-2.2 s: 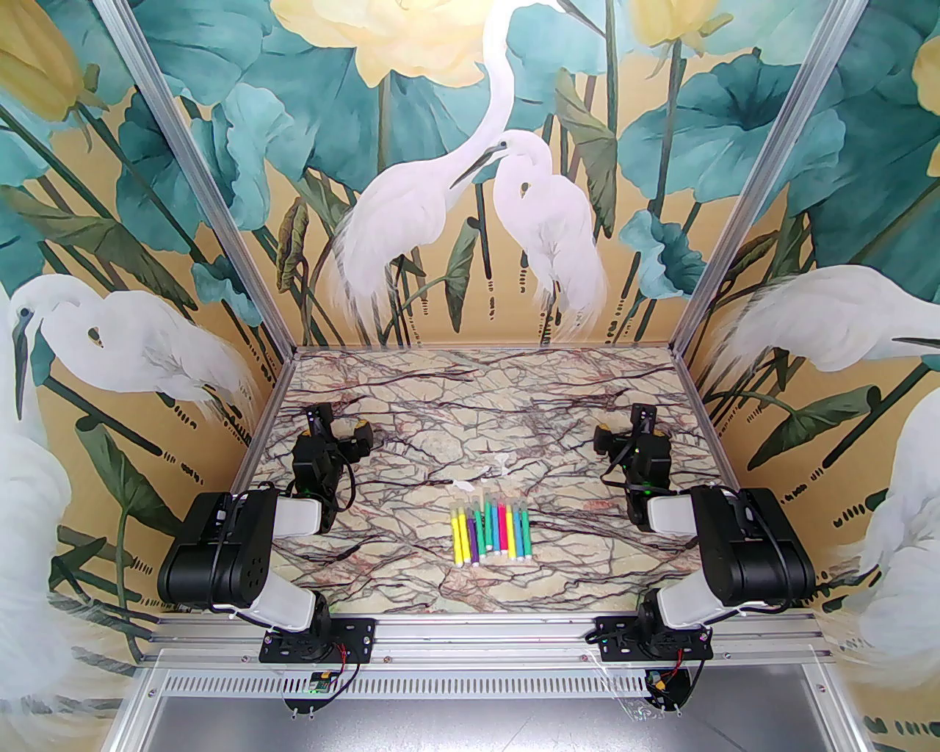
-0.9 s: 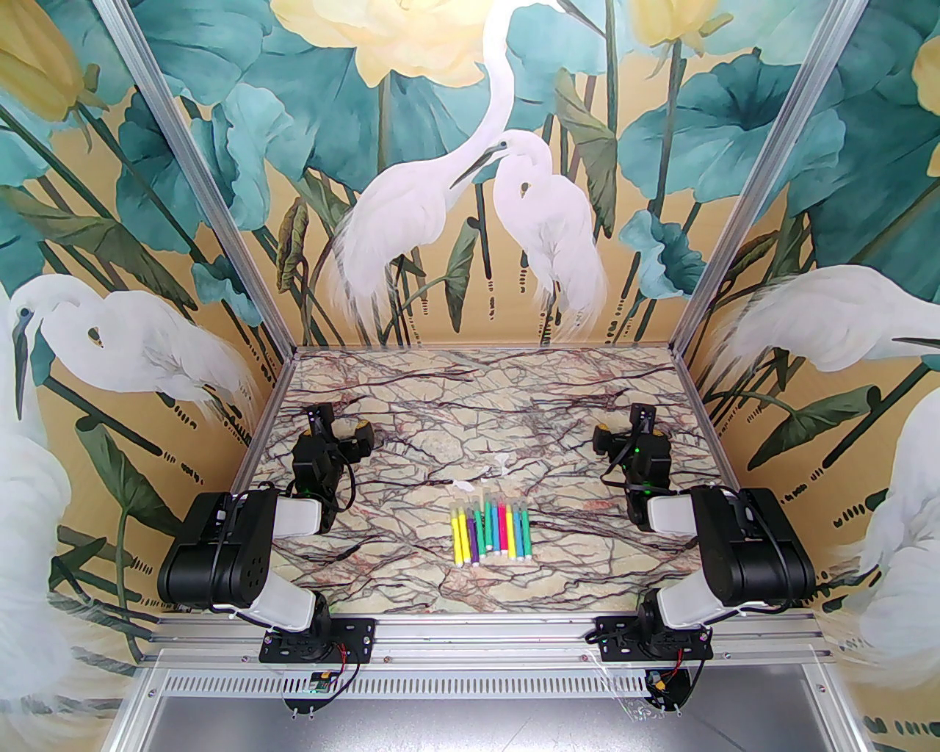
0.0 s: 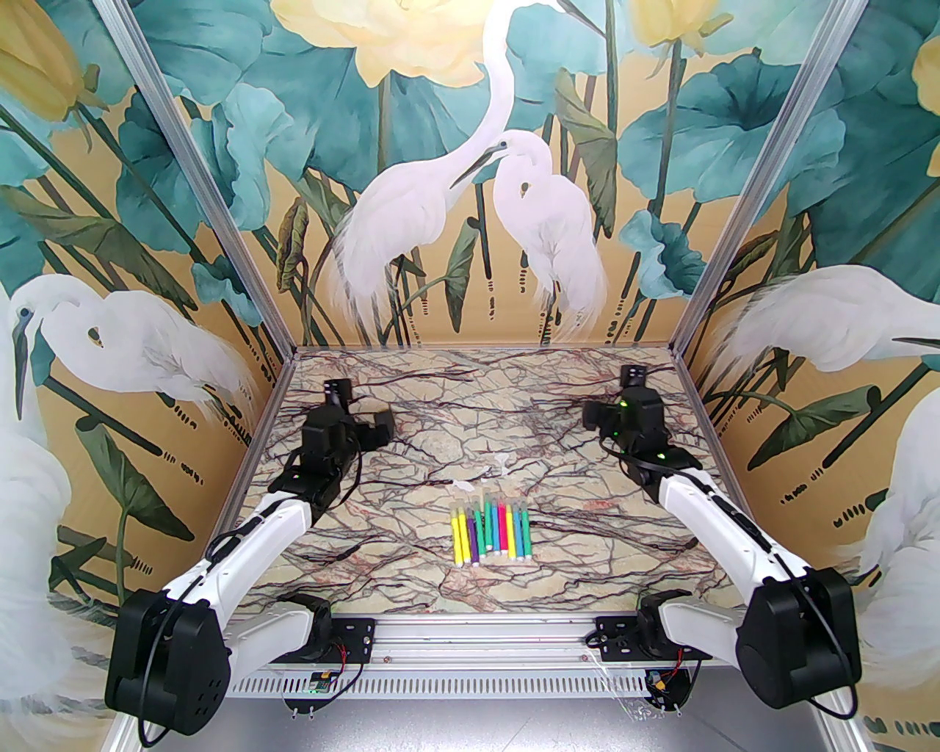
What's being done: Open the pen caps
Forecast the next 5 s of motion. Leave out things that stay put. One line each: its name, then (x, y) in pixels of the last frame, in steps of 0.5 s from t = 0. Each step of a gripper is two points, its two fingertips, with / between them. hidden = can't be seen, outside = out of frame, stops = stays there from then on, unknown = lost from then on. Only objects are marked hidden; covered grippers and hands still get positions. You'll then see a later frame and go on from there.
left gripper: (383, 413)/(392, 416) (398, 444)/(405, 448) (401, 455)/(408, 460) (404, 467)/(410, 472) (404, 467)/(410, 472) (406, 464)/(412, 469) (408, 464)/(414, 469) (410, 466)/(416, 470) (408, 466)/(414, 470) (411, 466)/(417, 471) (423, 464)/(428, 472)
right gripper: (585, 405)/(593, 401) (564, 441)/(571, 433) (545, 477)/(552, 470) (526, 514)/(533, 507) (520, 523)/(529, 518) (520, 527)/(529, 523) (521, 529)/(531, 526) (521, 530)/(535, 527) (526, 530)/(538, 529) (530, 529)/(539, 528) (524, 518)/(533, 516)

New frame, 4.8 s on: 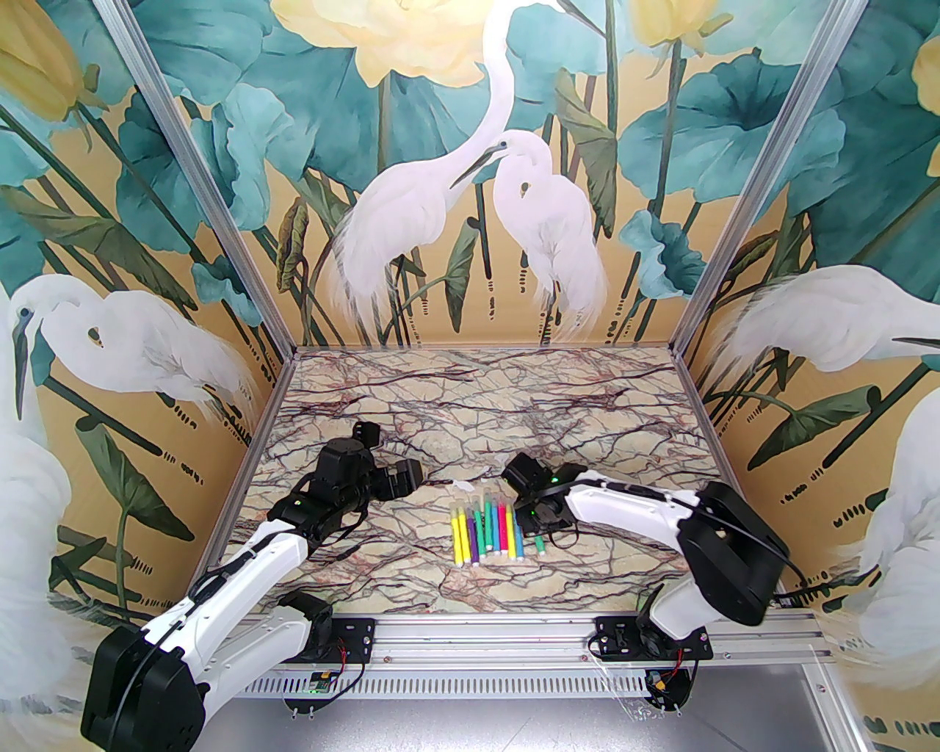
green highlighter pen: (535, 529) (522, 507) (511, 498) (500, 499) (492, 499) (492, 496) (493, 495) (493, 493) (496, 494) (509, 502) (526, 496)
clear pen cap: hidden (504, 464) (498, 465) (488, 467) (480, 468) (479, 466) (480, 463) (481, 459) (479, 454) (463, 431) hidden
left gripper: (416, 467)/(421, 473) (435, 459)/(438, 471) (455, 455)/(457, 470) (475, 454)/(476, 470) (492, 454)/(492, 470) (491, 452)/(491, 468) (490, 452)/(490, 464) (489, 452)/(489, 460) (485, 448)/(485, 454) (465, 427)/(466, 433) (434, 419)/(436, 425)
right gripper: (530, 527)/(539, 526) (516, 505)/(524, 502) (503, 496)/(512, 491) (493, 494)/(502, 490) (485, 493)/(493, 489) (485, 491)/(493, 486) (484, 489)/(493, 484) (483, 487)/(493, 482) (486, 488)/(496, 484) (498, 499)/(508, 494) (516, 495)/(525, 489)

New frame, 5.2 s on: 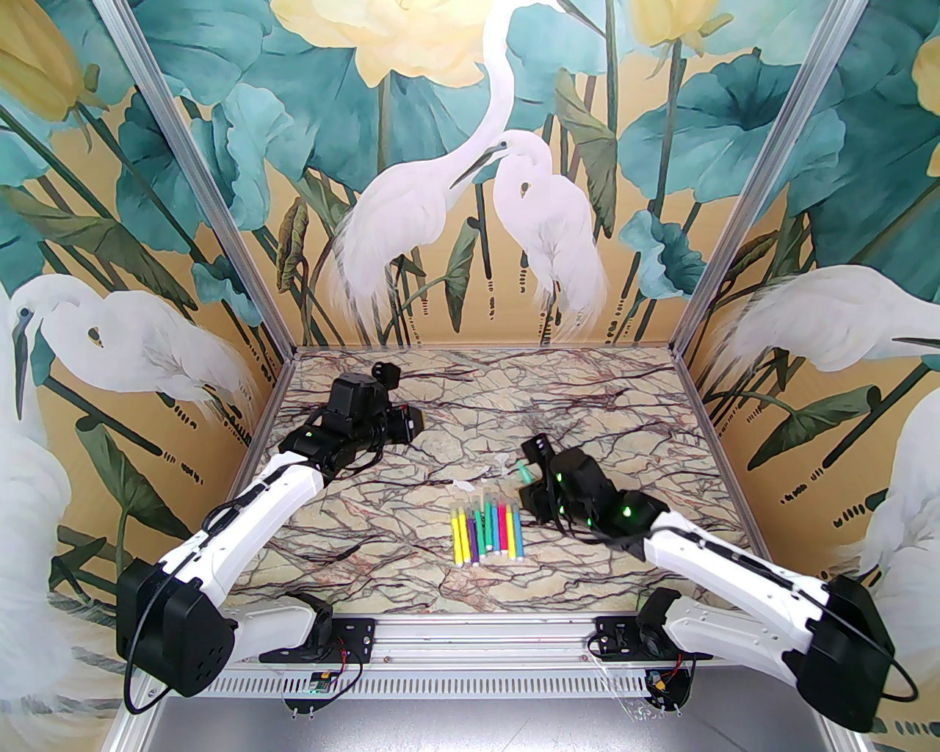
green highlighter pen: (533, 489) (568, 451) (590, 449) stops
left gripper: (419, 420)/(421, 426) (380, 435)/(386, 438) (374, 444)/(382, 445) (374, 445)/(381, 446) (374, 446)/(381, 447) (373, 448)/(380, 448) (374, 443)/(384, 445) (375, 438)/(387, 441) (376, 433)/(391, 438) (391, 443)/(403, 451) (405, 452)/(415, 464)
right gripper: (524, 489)/(533, 483) (562, 455)/(573, 454) (585, 448)/(595, 448) (586, 448)/(596, 448) (587, 449)/(597, 449) (587, 449)/(598, 449) (587, 444)/(598, 444) (586, 439)/(599, 438) (585, 433)/(599, 432) (560, 465)/(572, 461) (535, 496)/(546, 491)

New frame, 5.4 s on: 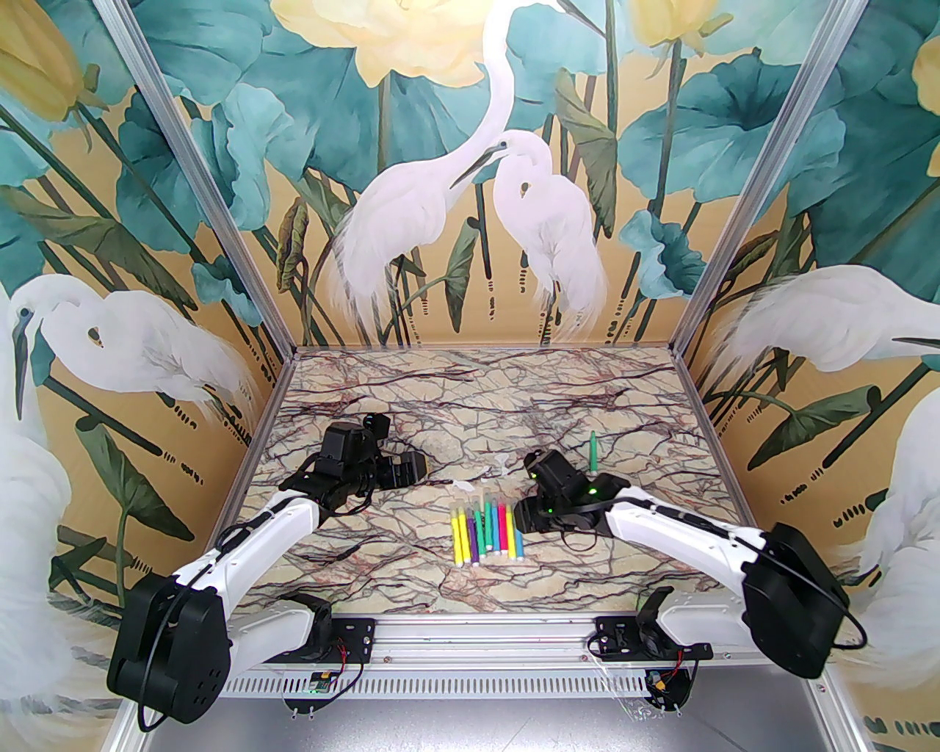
blue highlighter pen: (519, 532) (519, 532) (520, 532) (523, 532) (524, 532) (523, 526) (521, 512) (519, 498) (507, 500) (498, 500) (496, 499)
clear pen cap: (515, 502) hidden hidden hidden hidden hidden hidden (504, 464) (492, 466) (482, 468) (479, 468)
left gripper: (417, 460)/(425, 474) (417, 460)/(425, 474) (417, 460)/(425, 474) (417, 460)/(425, 474) (417, 460)/(425, 474) (423, 459)/(429, 474) (438, 457)/(442, 472) (452, 455)/(454, 470) (479, 454)/(480, 469) (495, 455)/(495, 468) (494, 458)/(494, 466)
right gripper: (515, 521)/(524, 514) (513, 529)/(523, 525) (512, 535)/(525, 532) (514, 536)/(529, 533) (518, 535)/(530, 533) (518, 528)/(527, 527) (515, 513)/(524, 510) (511, 498)/(520, 493) (498, 497)/(507, 493) (489, 496)/(498, 491) (487, 494)/(496, 490)

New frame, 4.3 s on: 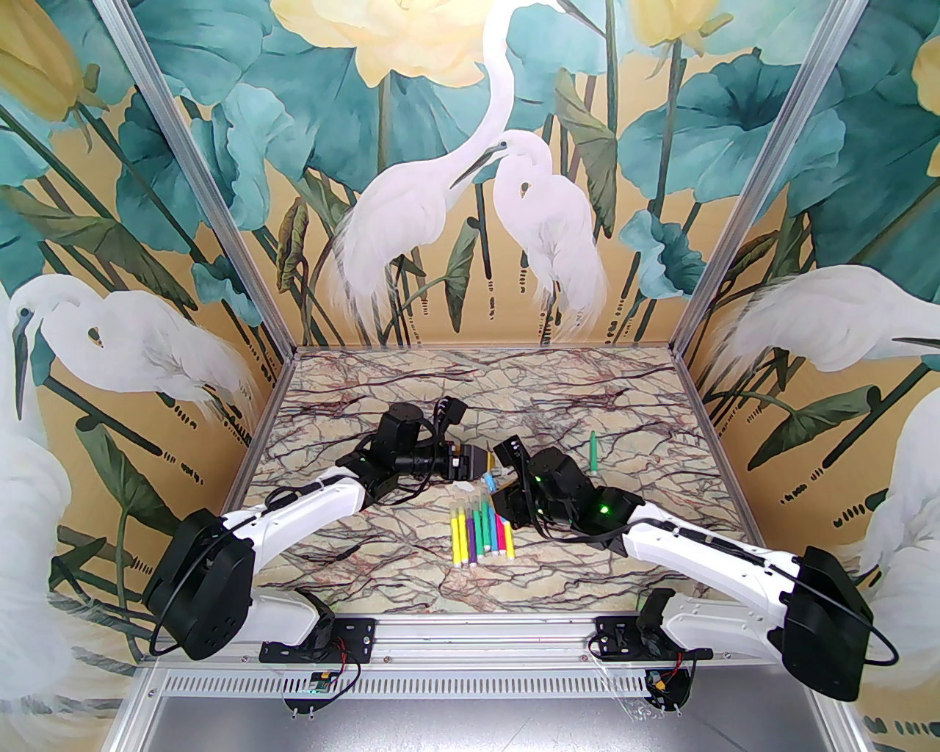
blue highlighter pen: (499, 501) (496, 499) (495, 498) (498, 494) (500, 493) (503, 495) (508, 491) (520, 505) (535, 500) (568, 473) (598, 459)
clear pen cap: (485, 467) (479, 468) (479, 467) (483, 462) (486, 461) (489, 461) (492, 457) (480, 429) (462, 428) hidden hidden
left gripper: (495, 454)/(495, 468) (495, 457)/(495, 467) (493, 460)/(493, 466) (496, 453)/(496, 459) (497, 452)/(497, 458) (501, 452)/(501, 458) (504, 448)/(504, 454) (482, 425)/(482, 430) (464, 425)/(465, 430) (421, 440)/(424, 444) (396, 451)/(402, 454)
right gripper: (491, 496)/(499, 492) (488, 495)/(496, 491) (486, 493)/(495, 489) (488, 490)/(498, 485) (490, 490)/(500, 484) (492, 491)/(502, 486) (496, 488)/(507, 482) (508, 507)/(519, 501) (525, 502)/(534, 496) (560, 477)/(569, 473) (592, 459)/(600, 457)

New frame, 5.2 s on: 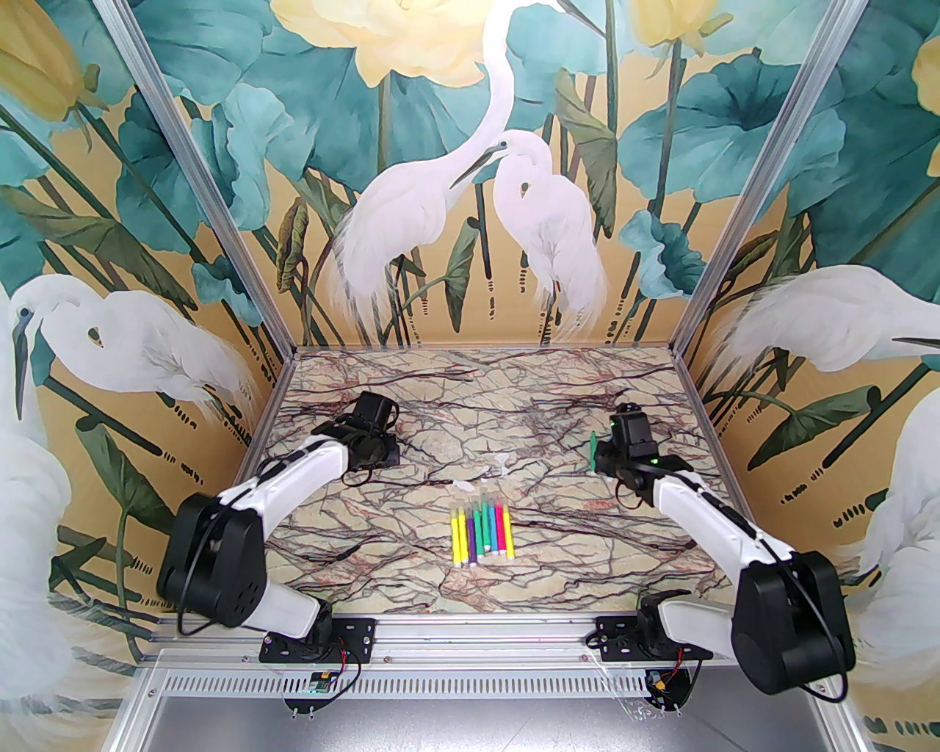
right gripper: (602, 455)/(611, 454) (605, 453)/(613, 452) (603, 452)/(612, 452) (603, 453)/(611, 453) (603, 455)/(612, 455) (604, 455)/(613, 455) (599, 457)/(614, 457) (599, 457)/(614, 457) (585, 461)/(599, 459) (571, 466)/(583, 462) (560, 470)/(571, 464)

